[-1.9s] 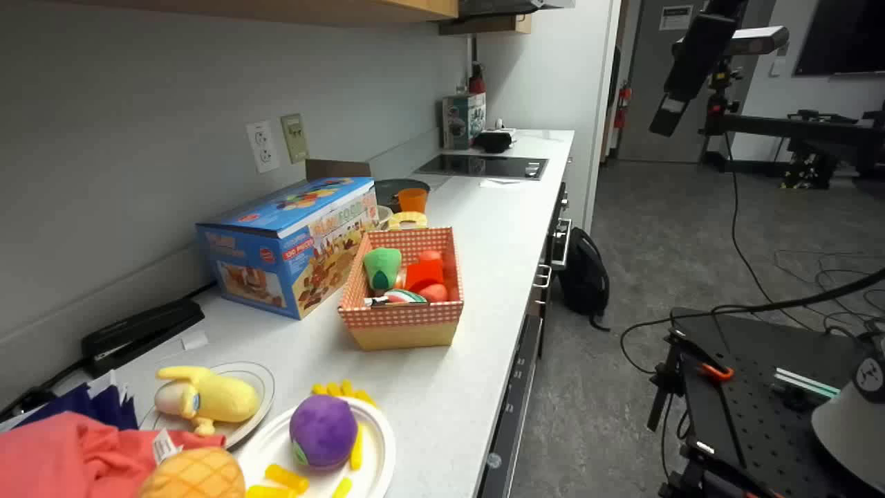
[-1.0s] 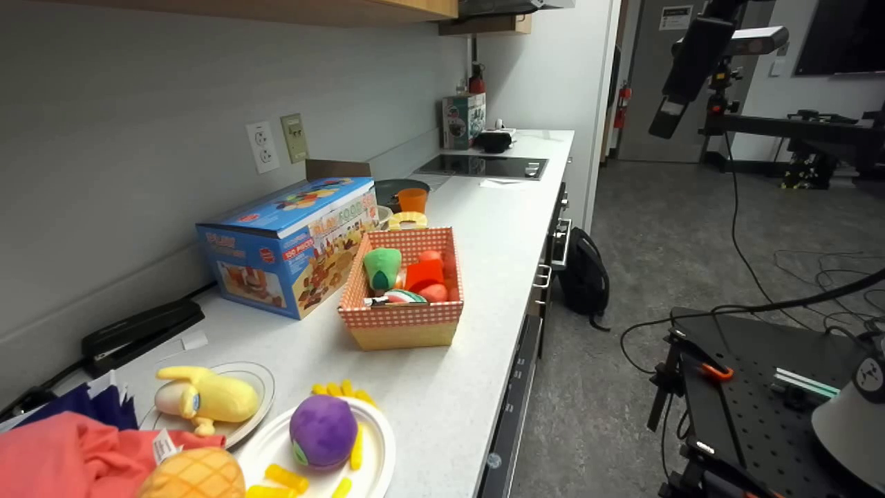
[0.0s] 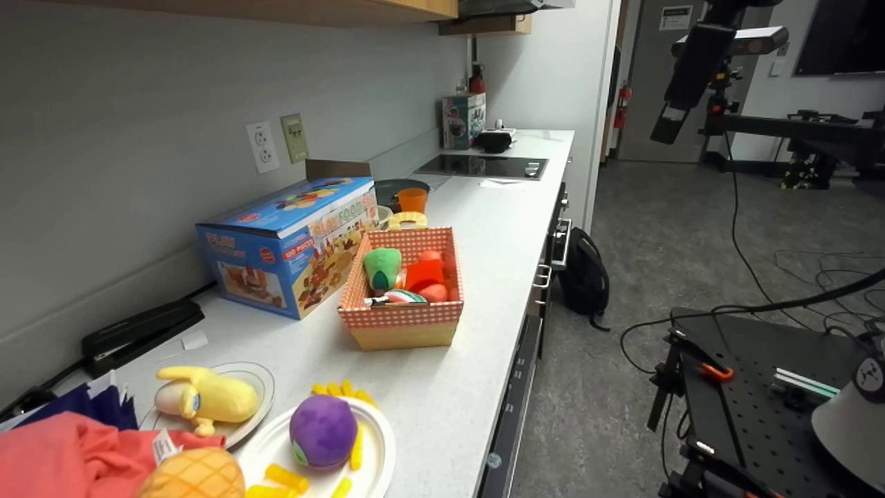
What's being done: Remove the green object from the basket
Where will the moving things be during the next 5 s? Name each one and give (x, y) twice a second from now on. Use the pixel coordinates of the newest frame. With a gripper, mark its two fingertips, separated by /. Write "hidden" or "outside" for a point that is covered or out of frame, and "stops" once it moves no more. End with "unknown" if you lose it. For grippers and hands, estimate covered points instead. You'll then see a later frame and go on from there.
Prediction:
gripper: (675, 108)/(660, 137) (598, 116)/(578, 141) (542, 121)/(521, 144) (540, 122)/(518, 145) (480, 174)/(456, 203) (416, 199)/(390, 232) (402, 208)/(375, 244) (402, 207)/(374, 242) (407, 212)/(378, 247) (412, 215)/(383, 251) (416, 236)/(391, 271)

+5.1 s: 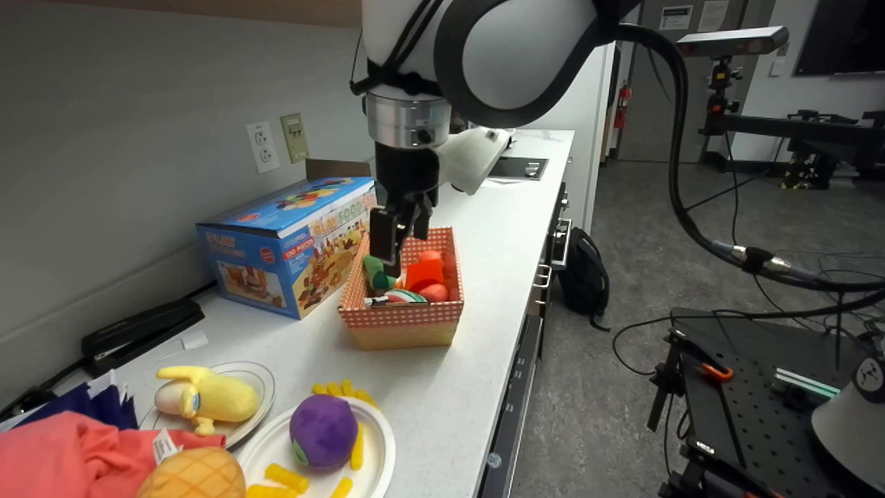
green plush vegetable: (383, 268) (383, 268) (383, 268) (383, 268) (382, 268) (381, 267) (389, 247) (398, 226) (412, 208) (463, 212) (508, 244)
gripper: (418, 237)/(393, 272) (422, 239)/(396, 273) (426, 236)/(400, 270) (428, 213)/(399, 240) (397, 237)/(366, 264) (391, 249)/(361, 275) (382, 259)/(367, 272) (371, 228)/(364, 234) (411, 203)/(405, 208) (461, 200)/(456, 207) (510, 239)/(505, 247)

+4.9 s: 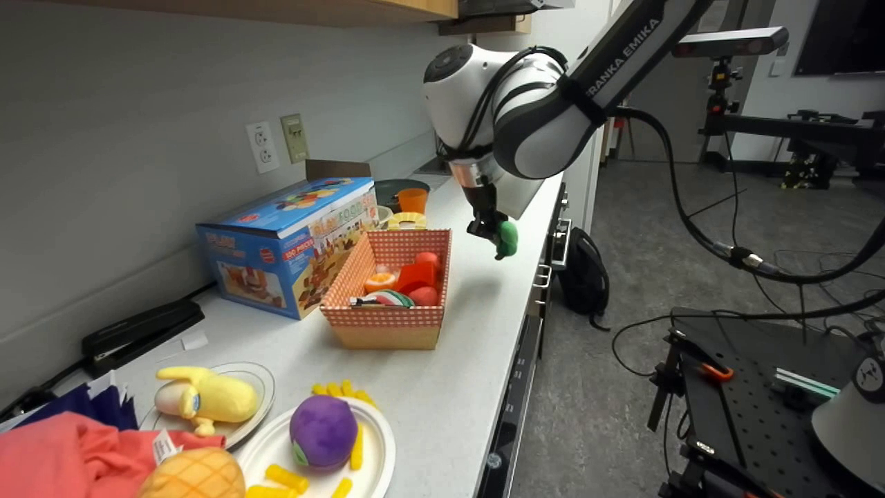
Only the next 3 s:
green plush vegetable: (505, 239) (516, 257) stops
gripper: (501, 232)/(497, 238) (520, 239)/(505, 260) (511, 214)/(483, 244) (497, 183)/(466, 210) stops

